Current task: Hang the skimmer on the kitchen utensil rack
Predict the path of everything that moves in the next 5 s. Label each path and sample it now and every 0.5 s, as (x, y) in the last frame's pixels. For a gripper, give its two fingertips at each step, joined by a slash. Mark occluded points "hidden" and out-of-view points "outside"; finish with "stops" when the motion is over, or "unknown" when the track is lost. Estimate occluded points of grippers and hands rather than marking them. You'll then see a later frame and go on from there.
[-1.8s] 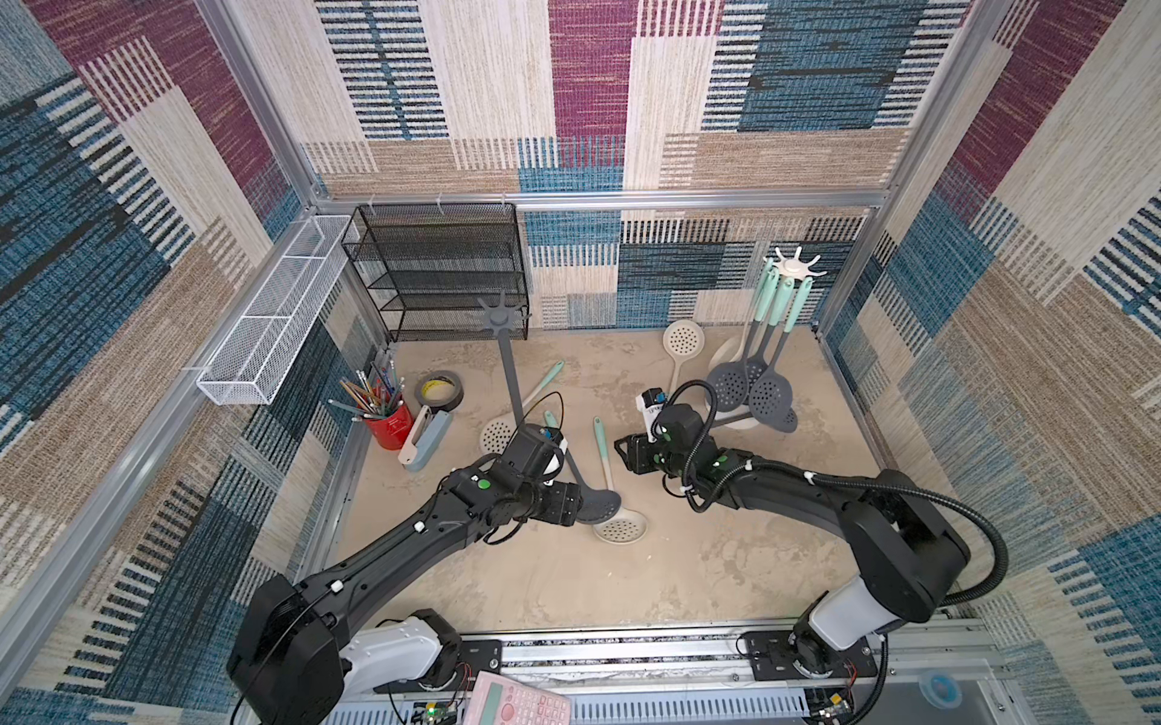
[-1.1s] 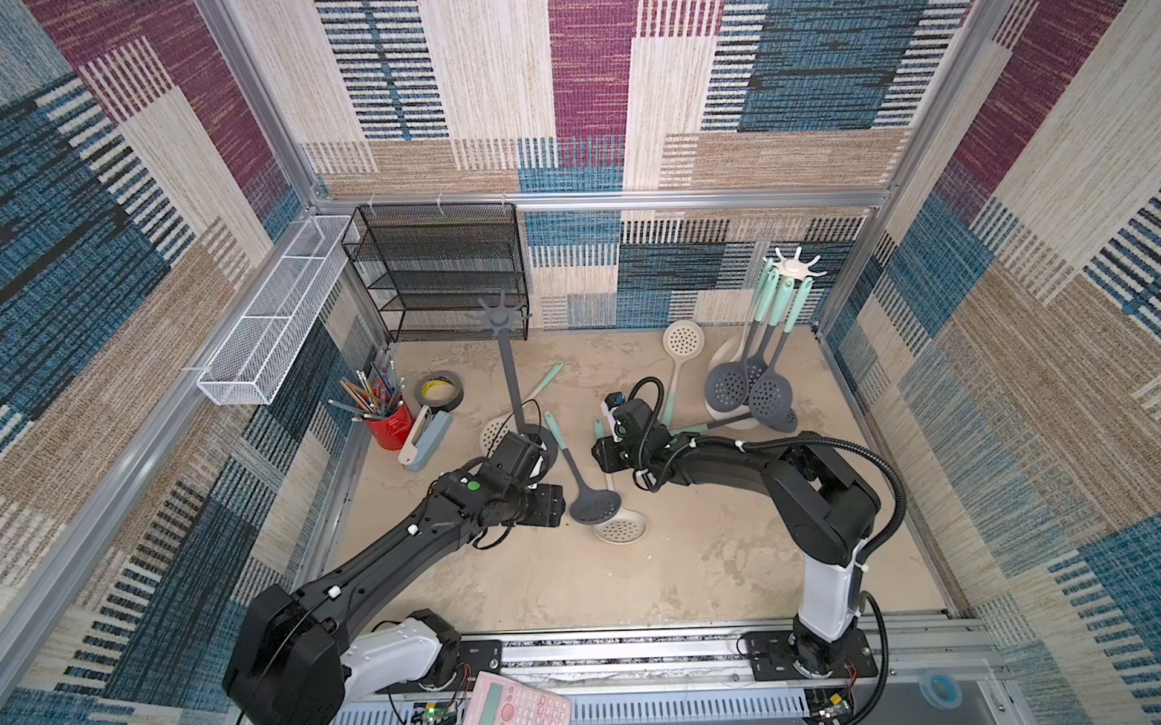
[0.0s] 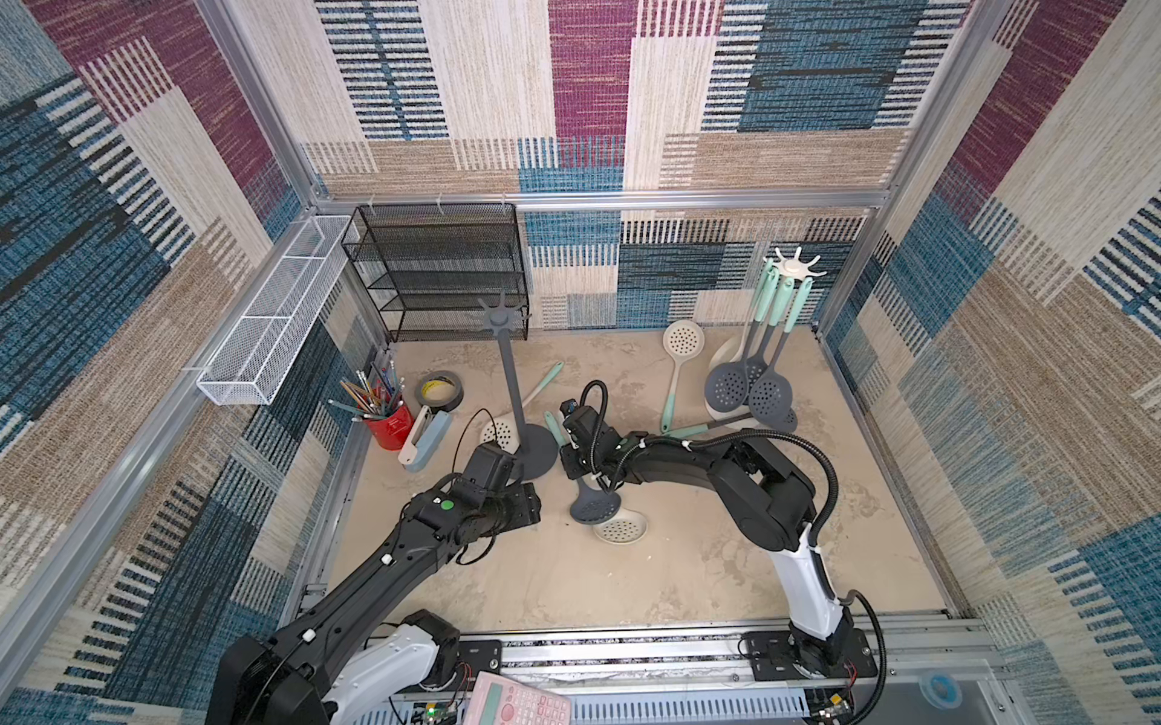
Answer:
dark grey skimmer with mint handle: (580, 477) (586, 473) (595, 462) (625, 478) (638, 485) (635, 485) (626, 478) (615, 469) (607, 463) (627, 454) (694, 443)
robot's left gripper: (507, 513)/(539, 504) (504, 509)/(536, 499) (510, 505)/(541, 496) (547, 480)/(571, 476) (570, 442)/(587, 442) (582, 411)/(597, 411) (589, 403)/(593, 403) (576, 396)/(580, 396) (568, 394)/(573, 393) (564, 399)/(577, 396) (570, 399)/(591, 398)
robot's right gripper: (565, 456)/(576, 452) (572, 454)/(575, 453) (575, 440)/(578, 438) (607, 453)/(611, 451) (612, 457)/(616, 454) (609, 460)/(612, 457) (600, 460)/(607, 452) (591, 455)/(605, 442) (587, 446)/(593, 442) (606, 443)/(610, 441) (673, 429)/(677, 428)

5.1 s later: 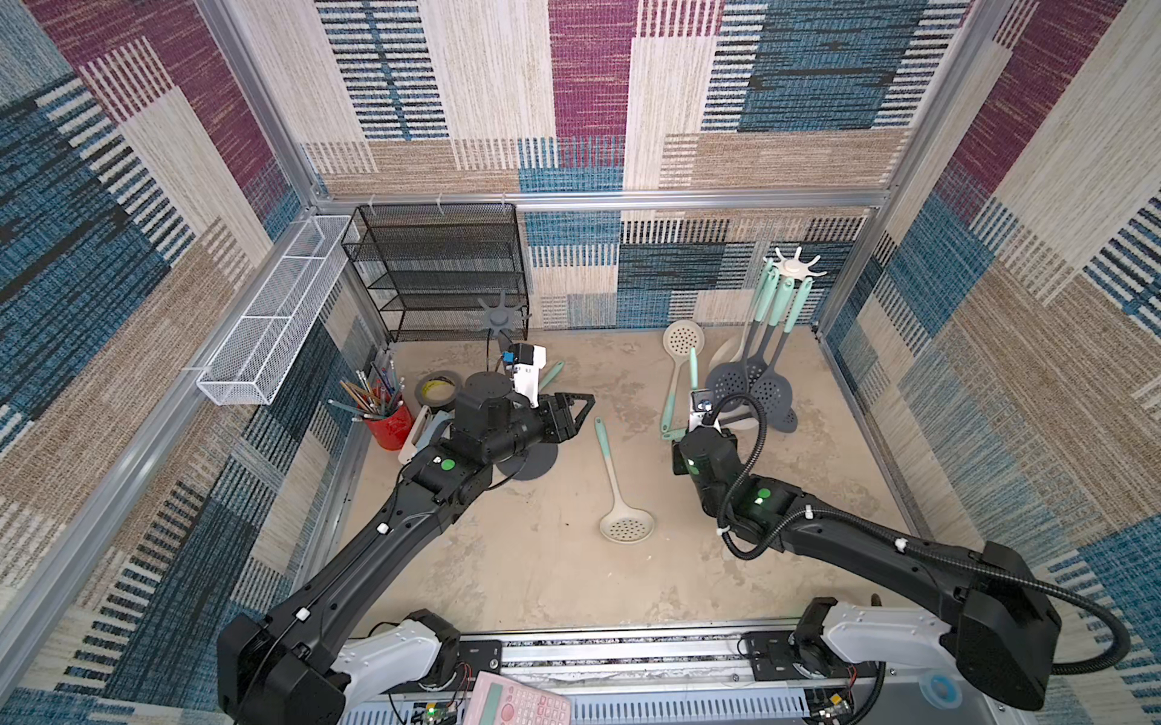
dark grey skimmer with mint handle: (708, 440) (779, 414) (845, 388) (867, 374) (862, 366) (854, 366) (851, 362) (853, 359) (851, 352) stops
robot's left gripper: (572, 400)/(593, 399) (580, 400)/(600, 401) (589, 407)/(611, 413) (592, 400)/(618, 414) (596, 406)/(619, 430) stops
robot's right gripper: (690, 423)/(693, 423) (781, 397)/(785, 398) (843, 376)/(847, 377) (864, 357)/(869, 358) (852, 347)/(857, 347) (840, 349)/(844, 349) (838, 347)/(842, 347) (843, 344)/(847, 344) (839, 338)/(843, 337) (832, 340)/(836, 339) (830, 332)/(834, 332)

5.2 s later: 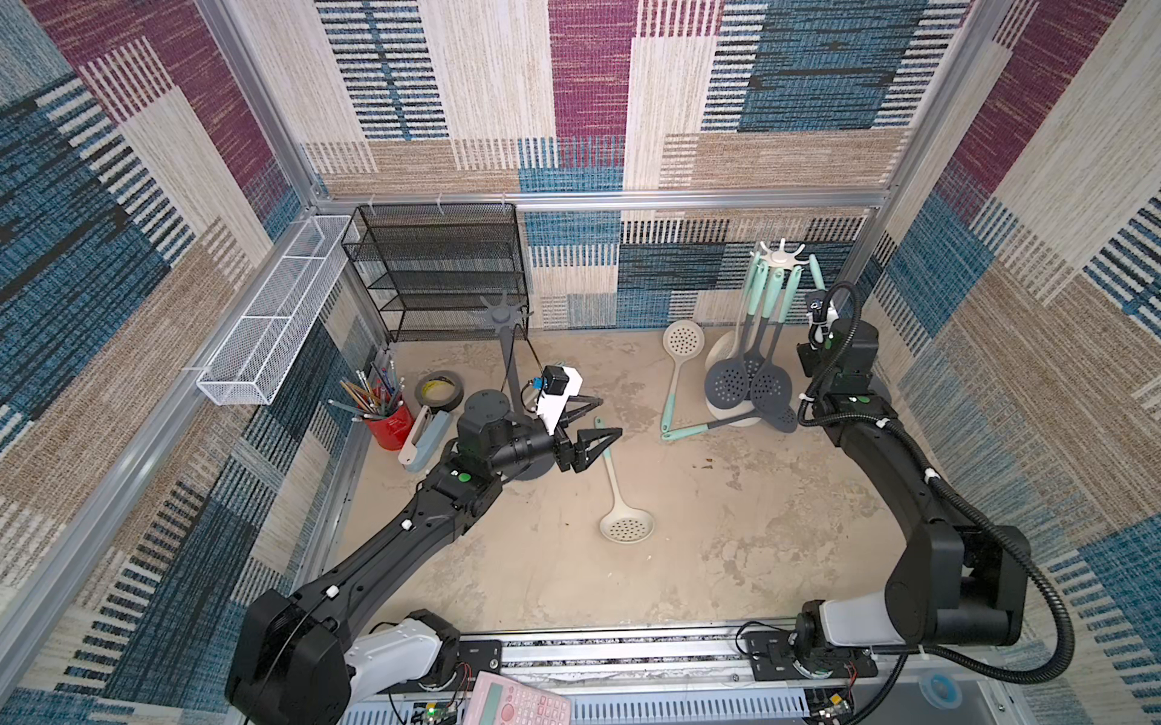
dark grey skimmer with mint handle: (853, 341) (865, 333) (871, 336) (869, 338) (846, 343) (812, 348) stops
robot's left gripper: (600, 402)/(620, 431) (600, 403)/(619, 433) (599, 403)/(619, 434) (598, 404)/(618, 434) (598, 405)/(619, 435) (590, 404)/(616, 430) (575, 416)/(604, 434) (565, 447)/(595, 458) (547, 488)/(579, 493) (535, 511)/(565, 509) (532, 517)/(560, 511)
robot's right gripper: (832, 329)/(836, 328) (848, 329)/(852, 328) (848, 327)/(852, 326) (845, 326)/(848, 325) (823, 331)/(852, 323) (810, 333)/(855, 331) (818, 353)/(859, 366) (766, 398)/(796, 411) (677, 428)/(706, 433) (608, 439)/(634, 436) (595, 469)/(614, 465)

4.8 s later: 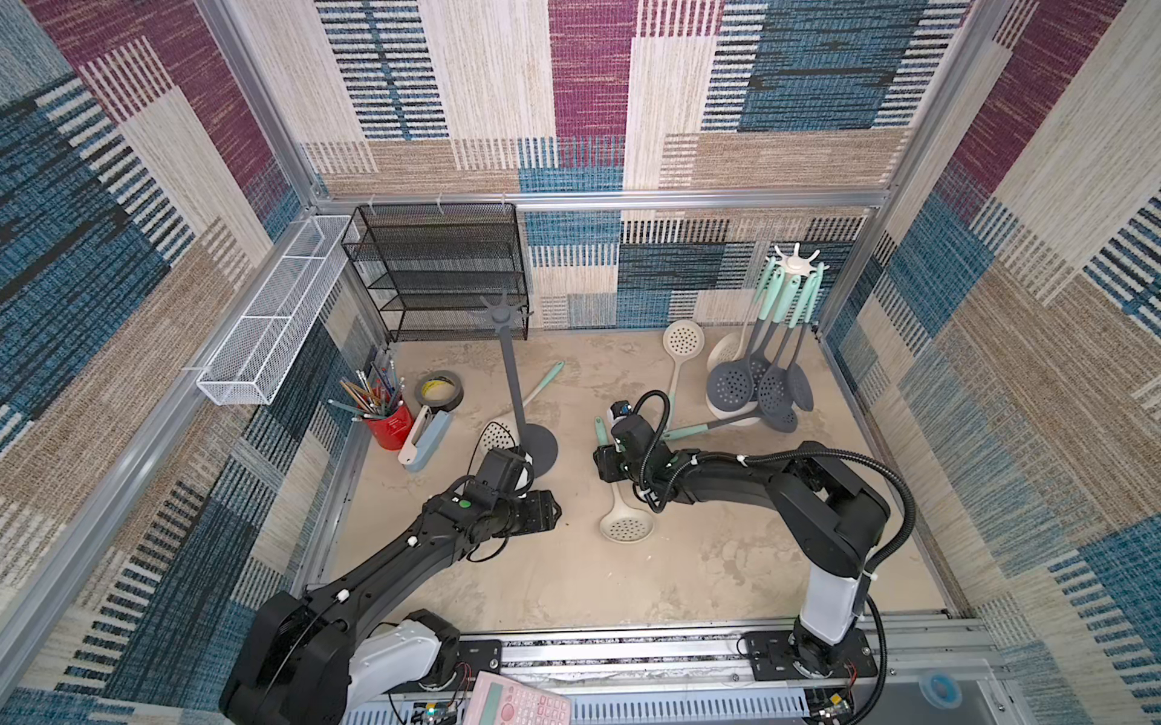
cream skimmer with mint handle: (619, 493) (615, 493) (616, 488) (615, 489) (613, 495) (610, 499) (604, 491) (593, 498) (588, 495) (585, 485) (590, 474)
robot's left gripper: (531, 517)/(560, 512) (533, 513)/(560, 507) (546, 492)/(570, 488) (566, 467)/(584, 467) (576, 435)/(590, 440) (584, 424)/(587, 426) (575, 418)/(579, 419) (562, 426)/(567, 426) (559, 429)/(564, 428) (554, 428)/(559, 427) (548, 429)/(553, 428)
robot's right gripper: (595, 456)/(617, 452) (600, 469)/(605, 468) (602, 459)/(604, 458) (595, 460)/(597, 459) (594, 467)/(595, 465) (593, 469)/(594, 466) (587, 458)/(600, 438) (573, 467)/(586, 447) (560, 474)/(570, 457) stops

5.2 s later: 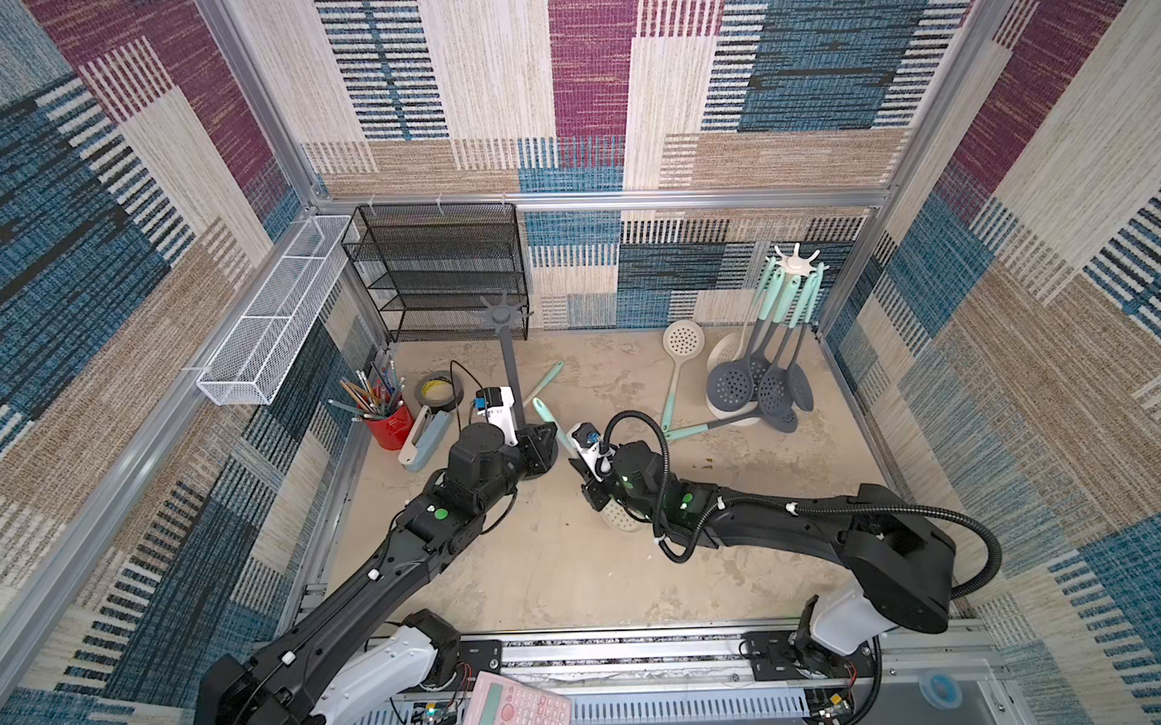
cream skimmer with mint handle: (593, 469) (610, 450) (614, 423) (605, 386) (597, 370) (588, 358) stops
robot's left gripper: (544, 428)/(555, 426) (532, 434)/(552, 433) (539, 441)/(557, 442) (546, 443)/(562, 446) (552, 439)/(567, 443) stops
robot's right gripper: (572, 460)/(576, 456) (593, 441)/(598, 438) (590, 408)/(594, 404) (577, 371)/(580, 367) (572, 358)/(575, 354) (564, 347)/(567, 343) stops

